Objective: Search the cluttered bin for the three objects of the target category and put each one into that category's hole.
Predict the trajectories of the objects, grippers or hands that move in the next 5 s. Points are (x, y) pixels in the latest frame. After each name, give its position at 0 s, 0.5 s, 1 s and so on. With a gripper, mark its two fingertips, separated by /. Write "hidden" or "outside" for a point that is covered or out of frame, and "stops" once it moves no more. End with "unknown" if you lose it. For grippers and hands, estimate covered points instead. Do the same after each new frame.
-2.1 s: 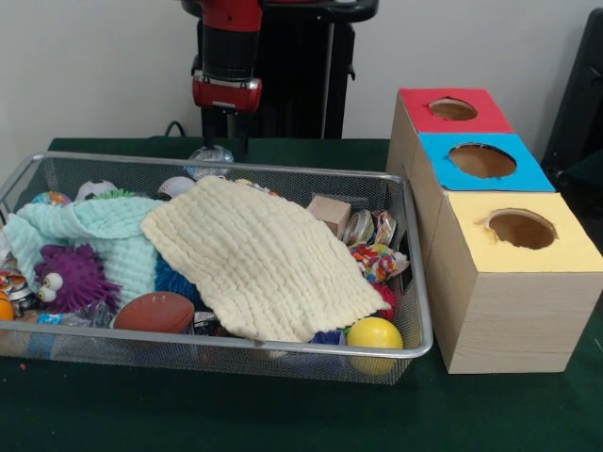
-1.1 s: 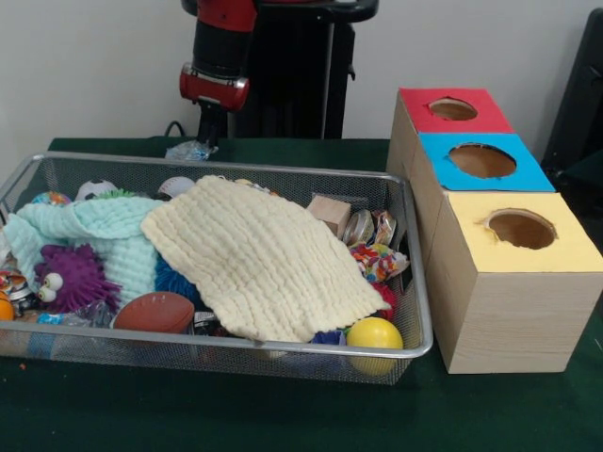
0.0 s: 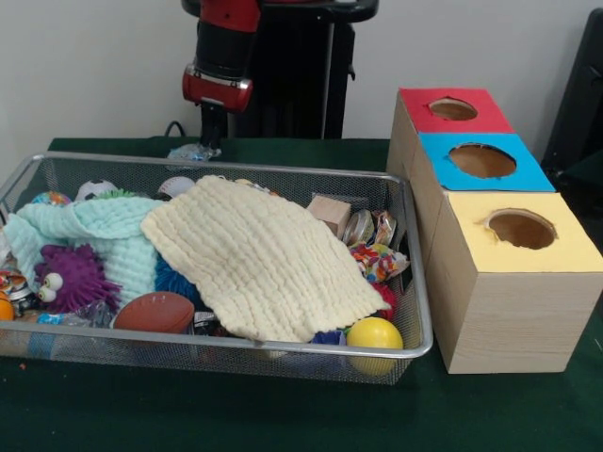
gripper: (206, 147)/(206, 147) (204, 139)/(204, 139) (202, 129)/(202, 129) (225, 133)/(225, 133) (244, 158)/(244, 158) (238, 160)/(236, 159) (242, 160)/(219, 154) (236, 158)/(213, 152) (223, 146)/(199, 138) (223, 146)/(199, 138) (217, 141)/(194, 134)

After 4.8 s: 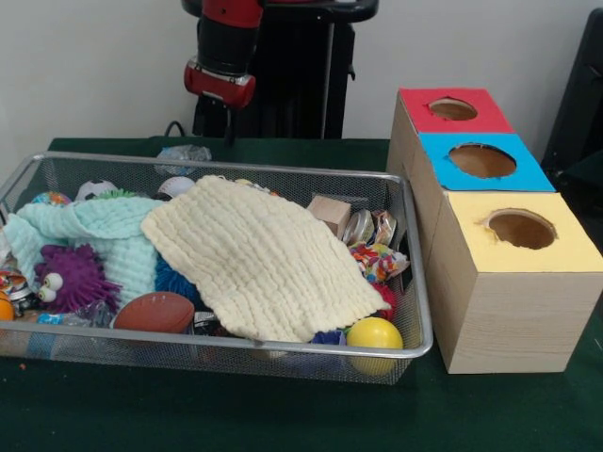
gripper: (220, 144)/(197, 136) (212, 137)/(190, 129) (210, 136)/(188, 129) (208, 141)/(187, 134) (203, 146)/(182, 138) (198, 147)/(178, 139) (197, 147)/(176, 140) (197, 147)/(177, 140) (189, 146)/(189, 146) stops

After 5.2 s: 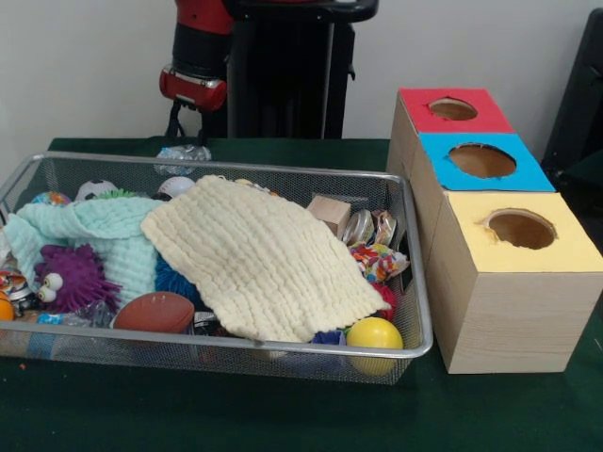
gripper: (193, 147)/(173, 140) (191, 147)/(170, 140) (190, 147)/(169, 140) (190, 147)/(169, 141) (190, 148)/(169, 141) (185, 146)/(174, 143) (176, 144)/(176, 144) (176, 144)/(176, 144) (177, 146)/(156, 137) (179, 145)/(159, 135) (184, 146)/(165, 135)

